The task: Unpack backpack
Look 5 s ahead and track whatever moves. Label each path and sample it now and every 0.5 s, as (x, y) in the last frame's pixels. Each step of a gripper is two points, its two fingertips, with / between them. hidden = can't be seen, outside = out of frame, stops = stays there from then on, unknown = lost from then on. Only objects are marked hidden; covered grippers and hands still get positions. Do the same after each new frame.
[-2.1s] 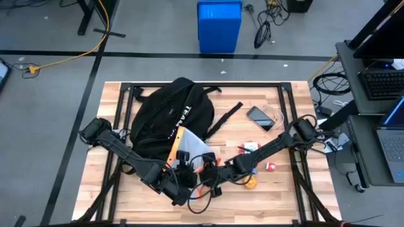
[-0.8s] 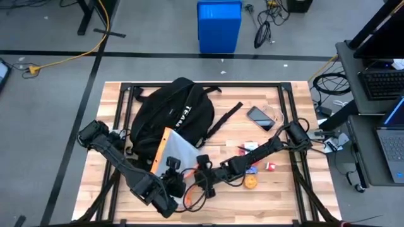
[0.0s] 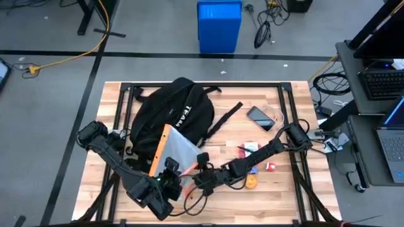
translucent pouch with orange trim: (175, 163) (175, 167) (174, 169) (175, 172) (175, 175) (175, 178) (172, 181) (174, 176) stops
left gripper: (181, 180)/(181, 182) (180, 182)/(180, 185) (179, 183)/(179, 186) (179, 184)/(179, 187) (180, 186)/(180, 188) (183, 187)/(183, 190) stops
right gripper: (180, 176)/(181, 182) (179, 177)/(181, 185) (178, 178)/(180, 185) (179, 179)/(181, 187) (180, 181)/(182, 188) (179, 182)/(181, 190) (175, 183)/(177, 191) (176, 183)/(178, 190) (179, 182)/(181, 189) (182, 180)/(184, 188) (178, 182)/(180, 189)

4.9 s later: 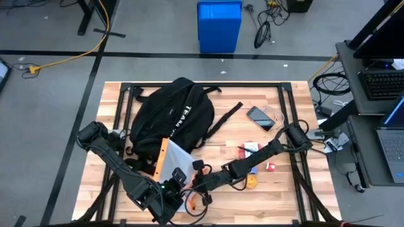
gray round item in clear wrap: hidden hidden hidden hidden hidden hidden (203, 192) (210, 196) stops
right gripper: (179, 182)/(181, 189) (175, 182)/(177, 190) (175, 182)/(177, 190) (176, 182)/(178, 189) (181, 183)/(182, 189) (187, 182)/(189, 188) (208, 181)/(209, 188) (224, 181)/(226, 191) (214, 185)/(217, 198) (210, 185)/(213, 198) (209, 188)/(211, 195)

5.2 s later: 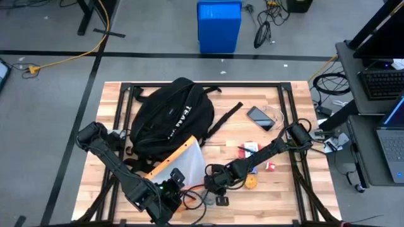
translucent pouch with orange trim: (181, 172) (182, 172) (182, 172) (182, 172) (182, 172) (182, 172) (183, 171) (187, 169) (189, 167) stops
gray round item in clear wrap: (209, 196) (223, 191) (236, 185) (250, 180) (256, 178) (261, 177) (266, 176) stops
left gripper: (181, 190)/(181, 192) (182, 189)/(182, 192) (182, 189)/(182, 191) (182, 189)/(182, 191) (183, 188)/(183, 191) (183, 188)/(183, 191) (184, 187)/(184, 190) (188, 183)/(188, 186) (191, 180)/(191, 182) stops
right gripper: (208, 189)/(211, 193) (222, 184)/(225, 188) (237, 180)/(238, 184) (251, 175)/(252, 179) (256, 173)/(257, 177) (261, 171)/(262, 175) (261, 170)/(262, 174) (239, 173)/(240, 178) (218, 176)/(220, 181) (210, 178)/(211, 184) (206, 178)/(208, 187)

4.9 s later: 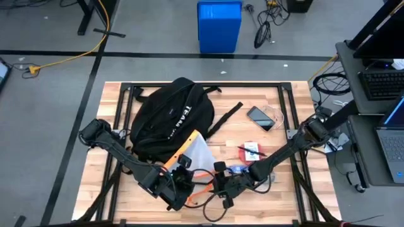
black pen: (195, 183) (195, 180) hidden hidden hidden hidden (204, 183) (219, 183) (238, 174) (247, 158) (251, 151)
right gripper: (208, 179)/(210, 187) (200, 176)/(202, 185) (196, 175)/(198, 183) (194, 175)/(196, 182) (194, 177)/(195, 180) (197, 179)/(198, 181) (208, 181)/(209, 183) (224, 181)/(225, 183) (243, 173)/(243, 175) (252, 157)/(251, 160) (256, 152)/(255, 154)

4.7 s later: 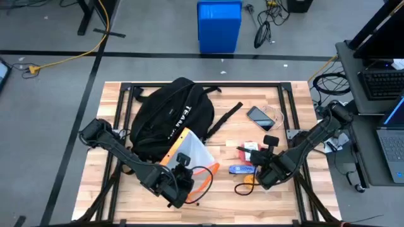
black pen: (250, 151) (251, 151) (251, 153) (251, 153) (252, 152) (252, 152) (252, 154) (250, 163) (249, 165) stops
right gripper: (255, 151)/(254, 154) (257, 152)/(256, 154) (257, 153)/(256, 155) (257, 153)/(256, 156) (258, 153)/(257, 155) (258, 153)/(258, 156) (258, 155)/(257, 158) (257, 156)/(255, 164) (257, 156)/(255, 166) (256, 157)/(254, 168) (252, 158)/(250, 169)

